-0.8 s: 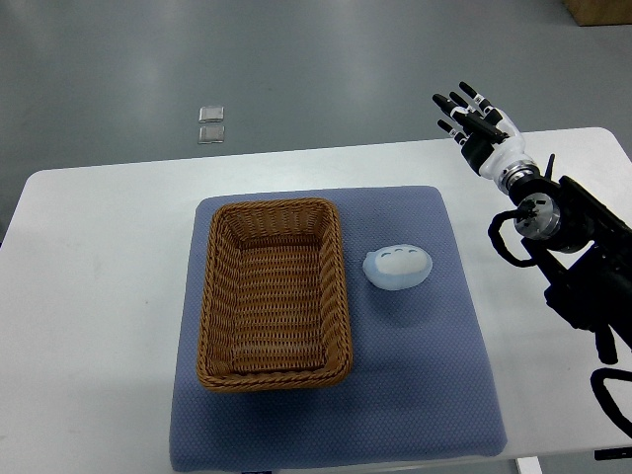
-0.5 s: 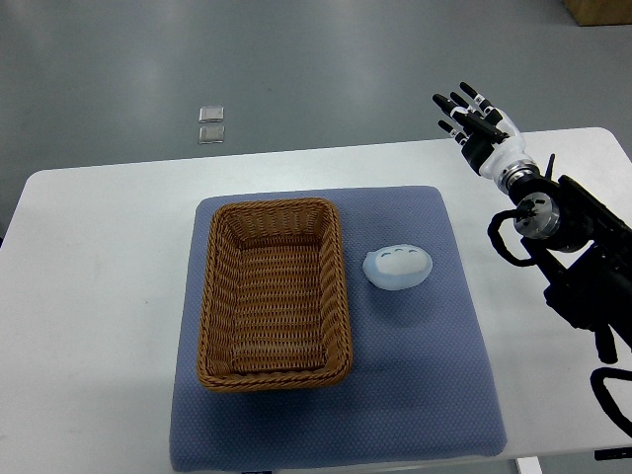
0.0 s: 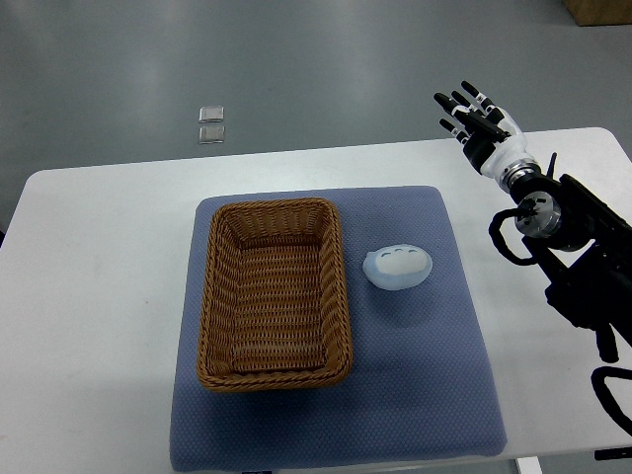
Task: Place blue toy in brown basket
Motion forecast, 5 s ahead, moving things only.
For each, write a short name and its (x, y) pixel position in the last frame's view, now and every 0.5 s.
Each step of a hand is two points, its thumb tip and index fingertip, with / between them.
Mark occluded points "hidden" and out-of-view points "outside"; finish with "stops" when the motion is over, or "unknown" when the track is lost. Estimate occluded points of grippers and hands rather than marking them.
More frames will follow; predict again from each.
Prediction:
light blue plush toy: (397, 267) (397, 267) (397, 267) (397, 267) (397, 267) (395, 268) (398, 268) (407, 271) (382, 203) (322, 224) (288, 253)
black and white robot hand: (436, 97)/(464, 84) (443, 82)/(470, 55) (435, 100)/(450, 46) (431, 216)/(396, 157) (438, 270)/(390, 222) (422, 284)/(377, 244) (411, 286)/(371, 254) (407, 278)/(383, 251) (383, 210)/(360, 180) (324, 231)/(300, 200) (297, 266)/(264, 234)

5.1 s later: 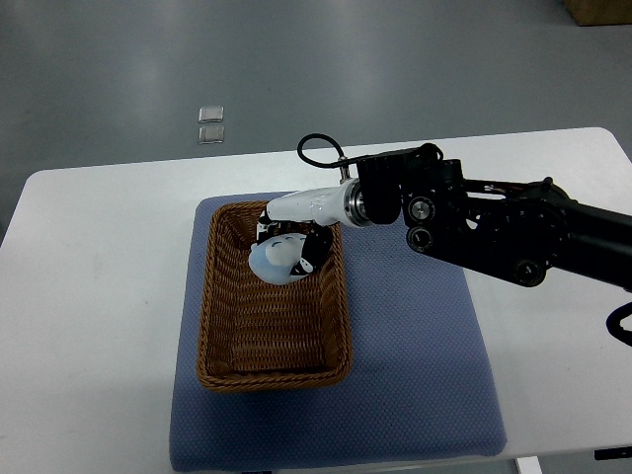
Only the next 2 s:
light blue plush toy: (282, 259) (276, 280) (271, 298) (268, 305) (264, 304)
black and white robot hand: (293, 273)/(259, 240) (296, 254)/(251, 208) (306, 216)/(269, 159) (341, 152)/(338, 99) (397, 92)/(423, 63)

